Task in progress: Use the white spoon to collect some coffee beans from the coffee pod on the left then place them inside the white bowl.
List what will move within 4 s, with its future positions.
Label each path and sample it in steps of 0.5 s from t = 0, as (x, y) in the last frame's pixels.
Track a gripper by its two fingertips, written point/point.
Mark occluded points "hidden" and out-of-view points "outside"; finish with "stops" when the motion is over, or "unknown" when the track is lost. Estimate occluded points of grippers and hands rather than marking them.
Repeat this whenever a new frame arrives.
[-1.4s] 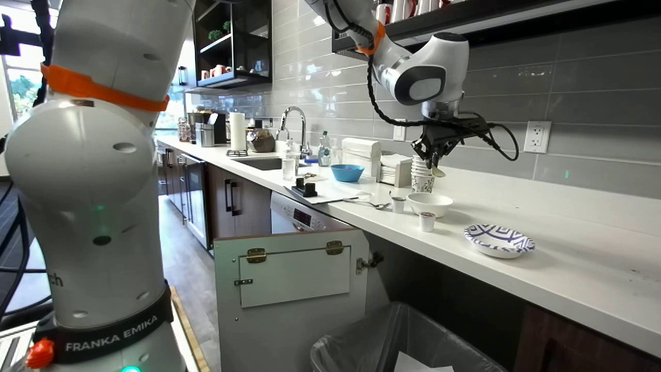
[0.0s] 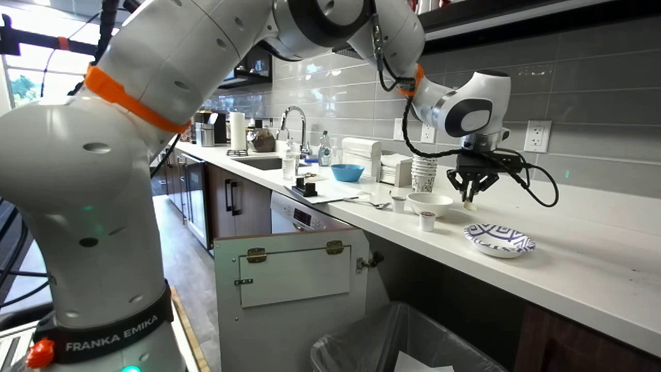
white plastic spoon: (469, 203) (471, 214) (472, 219) stops
gripper: (469, 200)/(464, 200) (472, 213)/(467, 212) (473, 219)/(468, 218) (474, 220)/(469, 220) (484, 217)/(463, 215) (485, 199)/(454, 197) (464, 181)/(433, 180) (445, 176)/(414, 175) (441, 178)/(409, 178)

